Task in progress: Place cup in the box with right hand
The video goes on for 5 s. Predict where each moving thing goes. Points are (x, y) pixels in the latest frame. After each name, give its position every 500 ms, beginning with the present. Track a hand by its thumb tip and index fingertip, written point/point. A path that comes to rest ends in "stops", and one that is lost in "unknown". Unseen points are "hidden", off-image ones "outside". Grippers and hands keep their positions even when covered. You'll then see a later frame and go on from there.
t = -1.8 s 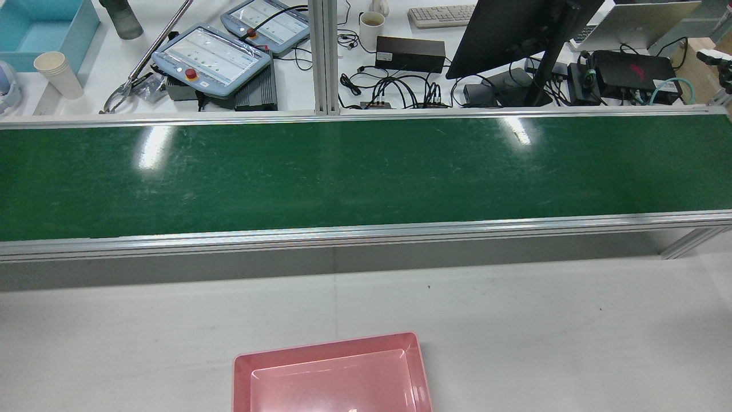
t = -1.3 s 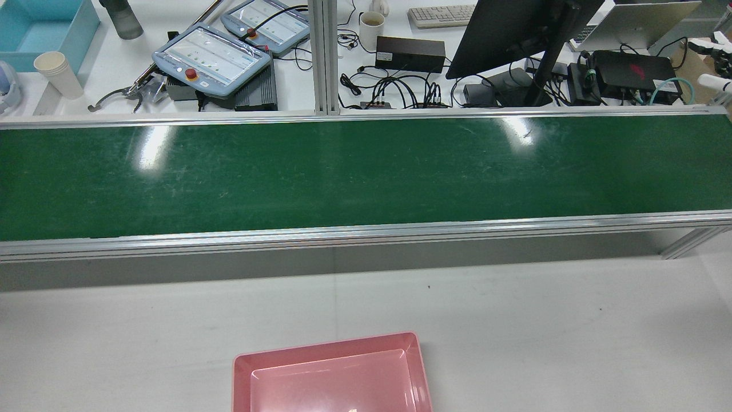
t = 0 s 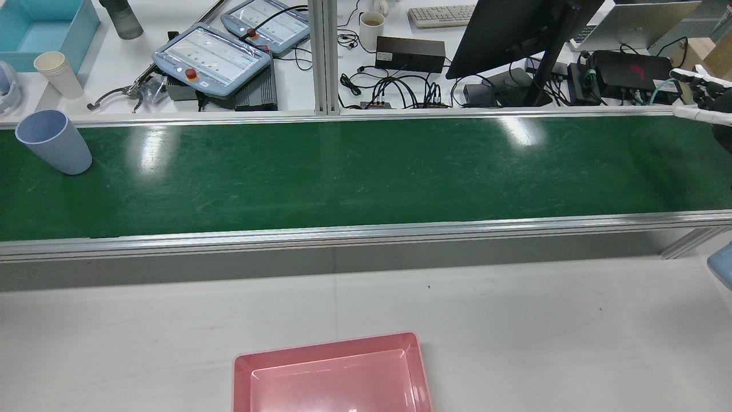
light blue plastic cup: (55, 141) (95, 140) (149, 138) (198, 137) (250, 135) (296, 134) (323, 133) (385, 132) (425, 131) (456, 130) (487, 130)
right robot hand: (675, 111)/(672, 73) (671, 99)/(674, 60) (641, 108)/(647, 65) (615, 118)/(622, 73) (603, 127)/(608, 83) (605, 135)/(609, 91) (607, 142)/(611, 97) stops

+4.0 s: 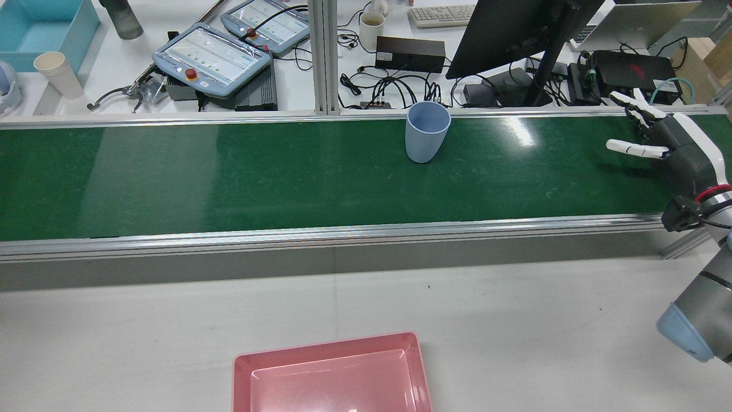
light blue plastic cup: (427, 130) (457, 130) (488, 129) (539, 129) (594, 128) (611, 125) (614, 127) (596, 108) (478, 191) (417, 286) (387, 334)
right robot hand: (607, 144)/(610, 95) (606, 143)/(609, 95) (605, 142)/(609, 95) (600, 145)/(607, 100) (593, 148)/(606, 107) (593, 140)/(601, 112) (592, 143)/(599, 113) (566, 135)/(559, 108) (456, 224)/(437, 184) (409, 321)/(380, 260) (381, 372)/(352, 296)

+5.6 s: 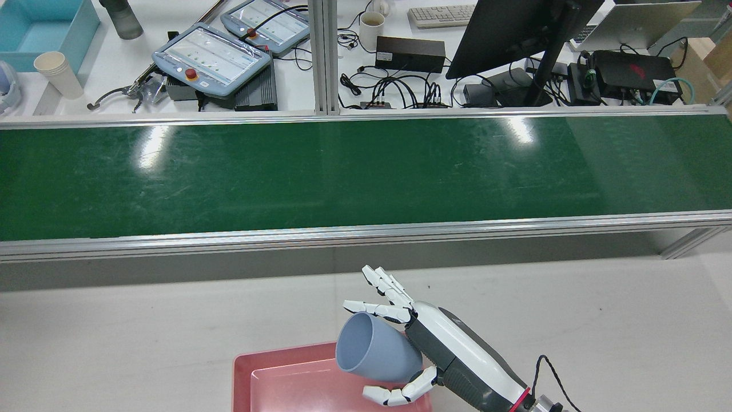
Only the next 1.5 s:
light blue plastic cup: (377, 348) (339, 370) (325, 378) (325, 378)
right robot hand: (365, 391)/(344, 304) (367, 384)/(349, 287) (421, 294)/(413, 205) (526, 177)/(533, 103)

